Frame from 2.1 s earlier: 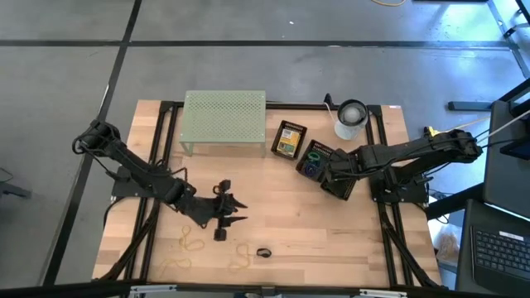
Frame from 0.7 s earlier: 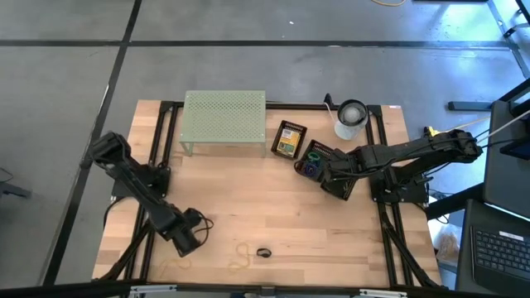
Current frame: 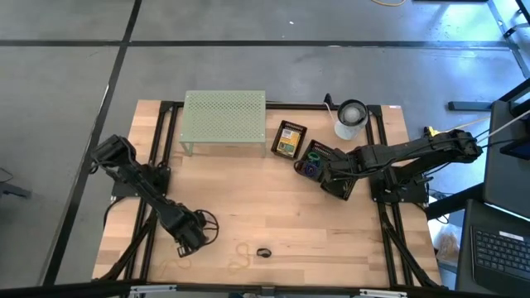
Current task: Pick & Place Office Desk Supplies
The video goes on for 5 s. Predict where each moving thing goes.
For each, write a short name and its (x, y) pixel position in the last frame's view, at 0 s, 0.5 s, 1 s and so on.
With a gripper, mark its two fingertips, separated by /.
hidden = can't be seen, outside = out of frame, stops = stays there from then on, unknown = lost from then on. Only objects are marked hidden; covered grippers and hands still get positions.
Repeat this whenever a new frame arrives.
yellow rubber band: hidden hidden hidden (276, 187) (277, 188) (280, 188) (281, 186) (282, 187) (279, 192) (296, 180) (321, 179)
robot's left gripper: (183, 233)/(183, 233) (213, 226)/(213, 226) (255, 211)/(255, 211) (279, 189)/(279, 189) (281, 188)/(281, 188) (284, 186)/(284, 186) (285, 177)/(285, 177) (282, 178)/(283, 178) (277, 180)/(278, 184) (262, 193)/(264, 200) (258, 203)/(259, 209)
robot's right gripper: (334, 178)/(343, 168) (324, 179)/(333, 169) (312, 178)/(319, 167) (301, 167)/(309, 156) (288, 183)/(290, 169) (280, 197)/(277, 182) (277, 204)/(273, 190) (275, 197)/(275, 196) (275, 197)/(275, 197) (292, 183)/(292, 183) (328, 181)/(328, 181)

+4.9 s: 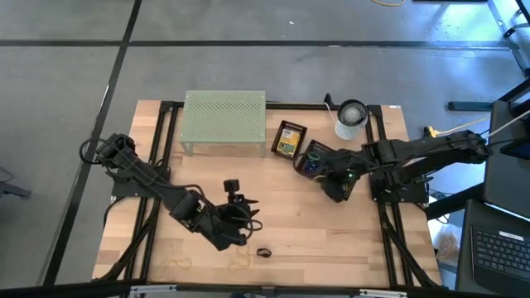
yellow rubber band: (319, 179) (330, 182) (335, 182) hidden (339, 186) (339, 186) (339, 186) (339, 186) (339, 186) (339, 186) hidden
robot's left gripper: (258, 202)/(259, 209) (258, 203)/(258, 210) (258, 203)/(258, 210) (257, 203)/(257, 209) (252, 208)/(253, 214) (241, 233)/(240, 241) (246, 244)/(243, 254) (249, 243)/(246, 254) (242, 251)/(238, 259) (242, 252)/(242, 252) (252, 241)/(252, 241)
robot's right gripper: (321, 182)/(321, 182) (342, 166)/(342, 166) (347, 166)/(347, 166) (346, 171)/(348, 169) (343, 169)/(350, 162) (339, 167)/(346, 161) (335, 167)/(342, 160) stops

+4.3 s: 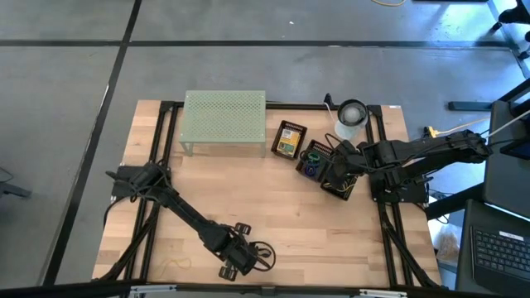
yellow rubber band: hidden hidden hidden hidden (278, 210) (279, 211) (281, 211) (282, 211) (284, 210) (286, 214) (292, 213)
robot's left gripper: (241, 253)/(241, 254) (250, 244)/(250, 244) (255, 235)/(255, 235) (260, 209)/(260, 209) (273, 208)/(273, 208) (279, 205)/(279, 205) (279, 207)/(279, 207) (278, 209)/(278, 209) (280, 204)/(280, 204) (280, 203)/(280, 203) (278, 200)/(280, 210)
robot's right gripper: (332, 168)/(339, 162) (332, 166)/(339, 160) (324, 171)/(330, 165) (298, 204)/(296, 195) (290, 217)/(287, 203) (287, 234)/(279, 219) (286, 233)/(279, 219) (285, 231)/(278, 218) (284, 232)/(278, 218) (282, 228)/(282, 227) (283, 224)/(283, 224)

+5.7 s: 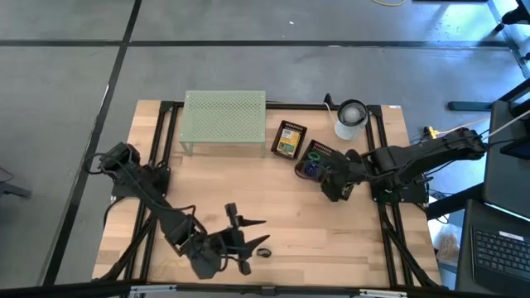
robot's left gripper: (266, 222)/(269, 234) (261, 230)/(264, 243) (260, 231)/(262, 243) (259, 229)/(261, 242) (259, 229)/(261, 242) (259, 230)/(261, 242) (259, 230)/(261, 242) (259, 230)/(261, 243) (255, 239)/(256, 252) (208, 272)/(207, 285) (185, 268)/(183, 281)
robot's right gripper: (326, 177)/(326, 177) (334, 168)/(334, 168) (331, 166)/(331, 166) (318, 176)/(318, 176) (315, 182)/(315, 182) (338, 173)/(338, 173) (343, 168)/(343, 168) (342, 170)/(345, 168) (336, 173)/(341, 169) (326, 178)/(331, 174) (326, 180)/(330, 176)

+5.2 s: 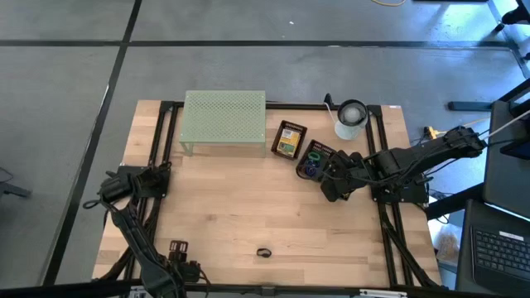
yellow rubber band: hidden hidden hidden hidden hidden (258, 247) (275, 230) (279, 223) (283, 215) (286, 208) (285, 209)
robot's left gripper: (180, 262)/(178, 274) (176, 257)/(173, 268) (178, 258)/(176, 263) (182, 262)/(182, 262) (220, 258)/(220, 258) (256, 237)/(256, 237) (276, 225)/(276, 225) (278, 224)/(278, 224) (281, 216)/(281, 216) (287, 201)/(287, 201) (286, 204)/(286, 204)
robot's right gripper: (325, 179)/(329, 175) (324, 177)/(329, 172) (324, 177)/(328, 172) (324, 176)/(328, 172) (324, 177)/(328, 172) (313, 178)/(317, 172) (294, 202)/(295, 196) (286, 217)/(285, 208) (287, 224)/(283, 207) (285, 223)/(280, 207) (282, 216)/(280, 202)

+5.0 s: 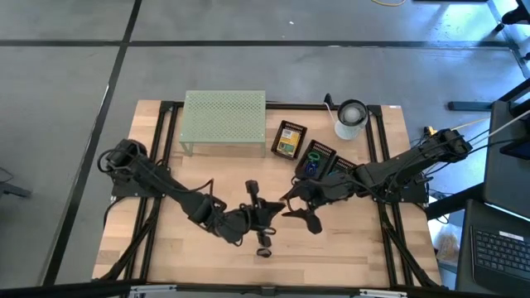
yellow rubber band: (285, 209) (284, 208) (285, 204) (286, 201) hidden hidden hidden (335, 183) stops
robot's left gripper: (286, 204)/(286, 204) (285, 204)/(285, 204) (286, 198)/(286, 198) (284, 194)/(284, 195) (275, 197)/(278, 206) (267, 199)/(270, 207) (266, 200)/(269, 209) (265, 204)/(268, 212) stops
robot's right gripper: (282, 216)/(280, 202) (282, 215)/(279, 201) (282, 214)/(280, 202) (281, 208)/(281, 207) (290, 198)/(290, 198) (327, 183)/(327, 183) (345, 177)/(345, 177) (351, 173)/(351, 173) (350, 169)/(350, 169) (346, 171)/(349, 171) (344, 174)/(353, 172)

